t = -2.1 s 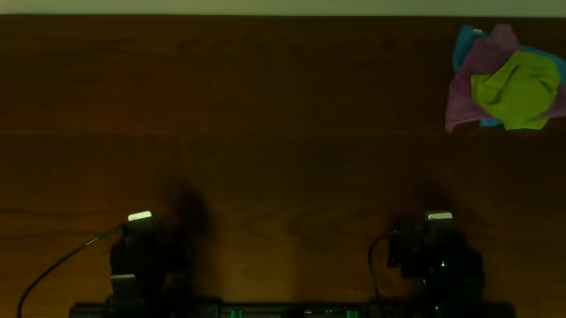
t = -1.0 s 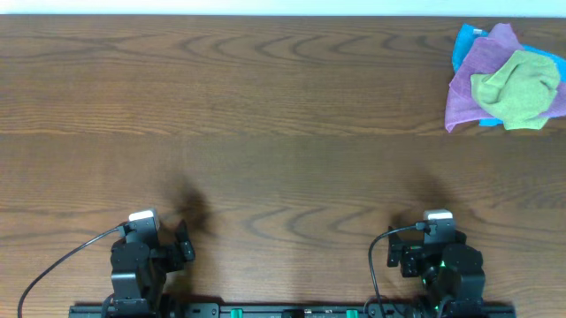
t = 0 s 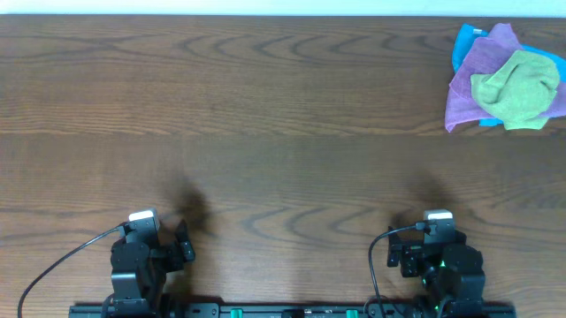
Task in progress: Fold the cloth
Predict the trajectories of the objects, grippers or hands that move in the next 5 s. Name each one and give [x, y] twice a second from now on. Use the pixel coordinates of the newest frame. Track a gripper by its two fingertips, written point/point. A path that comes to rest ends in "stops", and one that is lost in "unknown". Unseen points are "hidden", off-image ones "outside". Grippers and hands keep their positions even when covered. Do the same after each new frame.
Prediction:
green cloth: [516, 90] [516, 90] [516, 90] [516, 90] [516, 90] [516, 90] [516, 90] [515, 90] [469, 81] [374, 67] [310, 105]
robot's right gripper: [390, 231]/[435, 227] [390, 227]/[436, 224] [374, 192]/[407, 191] [504, 146]/[556, 176] [524, 98]/[550, 125] [515, 90]/[536, 114] [517, 73]/[543, 88] [518, 90]/[520, 91] [518, 76]/[518, 76] [365, 59]/[365, 59] [319, 102]/[319, 102]

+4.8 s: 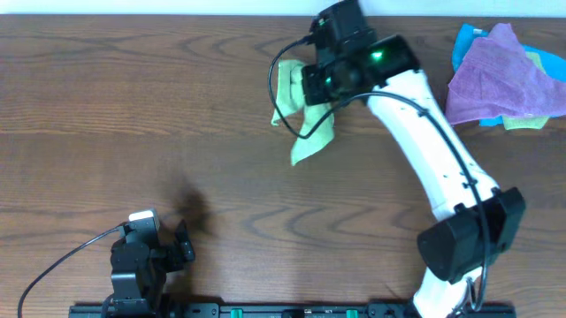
green cloth: [306, 106] [315, 104] [316, 100] [316, 100] [316, 100] [316, 100] [316, 100] [316, 100] [316, 100] [319, 100] [323, 101]
robot's right gripper: [312, 91]/[312, 91] [312, 88]/[318, 89] [311, 120]/[351, 124] [324, 96]/[346, 114] [327, 111]/[343, 137] [343, 115]/[343, 116] [339, 117]/[350, 132] [346, 106]/[357, 122] [343, 108]/[352, 126] [341, 104]/[349, 120] [347, 109]/[347, 109]

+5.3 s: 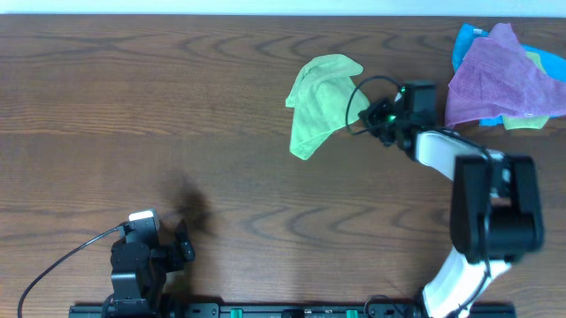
green cloth: [325, 102] [336, 113] [347, 125] [355, 125] [377, 124] [386, 129] [365, 143] stops
robot's right gripper: [362, 112]/[362, 112] [377, 123]/[377, 123] [380, 169]/[380, 169] [416, 133]/[416, 133] [419, 98]/[419, 98] [351, 103]/[351, 103] [367, 116]/[367, 116] [402, 134]/[402, 134] [371, 138]/[408, 145] [358, 144]/[398, 152] [358, 152]/[398, 159]

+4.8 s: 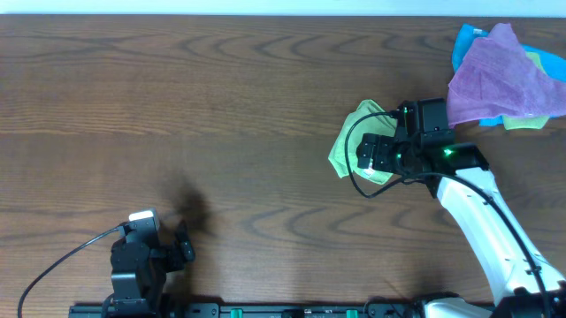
robot's left gripper: [143, 229]/[186, 222] [180, 205]/[212, 201] [207, 212]/[219, 197] [262, 226]/[278, 202] [304, 185]/[323, 160] [325, 187]/[348, 168] [328, 178]/[354, 165] [338, 167]/[364, 154] [347, 168]/[360, 160] [347, 173]/[352, 170] [346, 178]/[349, 176]
robot's right gripper: [358, 151]/[398, 159] [359, 164]/[400, 171] [356, 166]/[397, 175] [384, 142]/[416, 163] [401, 136]/[422, 157] [417, 131]/[437, 150] [418, 130]/[439, 148] [419, 127]/[441, 143] stops

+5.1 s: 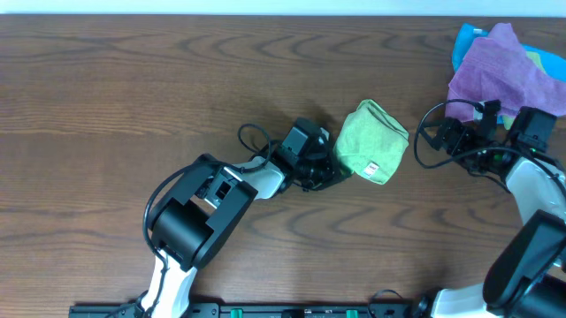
green cloth: [369, 142] [368, 142] [367, 141] [362, 140] [358, 139] [356, 139] [352, 140] [347, 140] [341, 140] stops
robot's left gripper: [345, 177]/[350, 174] [343, 175]/[344, 175] [320, 160]/[320, 159] [305, 146]/[305, 145] [300, 143]/[300, 142] [300, 143]/[300, 142] [299, 142]/[299, 142] [298, 142]/[298, 142] [279, 132]/[279, 132] [275, 131]/[275, 130] [281, 134]/[281, 133]
robot's right gripper: [421, 127]/[443, 143] [420, 127]/[443, 143] [413, 136]/[431, 154] [391, 132]/[406, 150] [378, 124]/[396, 136] [366, 134]/[381, 150] [378, 148]/[402, 172] [364, 155]/[376, 180] [359, 154]/[371, 181] [350, 150]/[365, 178] [341, 145]/[356, 173]

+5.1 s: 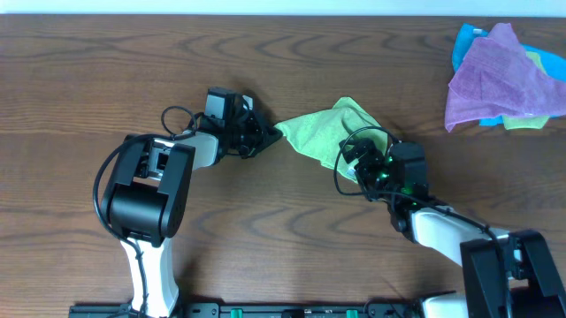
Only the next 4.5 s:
green cloth: [338, 139] [341, 135] [345, 132] [346, 123] [324, 85] [311, 89] [302, 106] [301, 128] [307, 148] [313, 164]
robot's left gripper: [282, 134]/[282, 134] [283, 135]/[284, 134] [285, 134]/[285, 134] [293, 92]/[293, 91] [257, 21]/[257, 21] [264, 53]/[264, 53] [260, 88]/[260, 88] [253, 112]/[253, 112] [243, 152]/[244, 152] [268, 190]/[269, 190]
robot's right gripper: [342, 145]/[356, 173] [370, 160]/[372, 163] [376, 135]/[376, 135] [364, 96]/[364, 96] [379, 54]/[379, 54] [359, 97]/[359, 97] [361, 106]/[361, 106] [360, 118]/[360, 118] [350, 146]/[350, 146] [366, 196]/[366, 196]

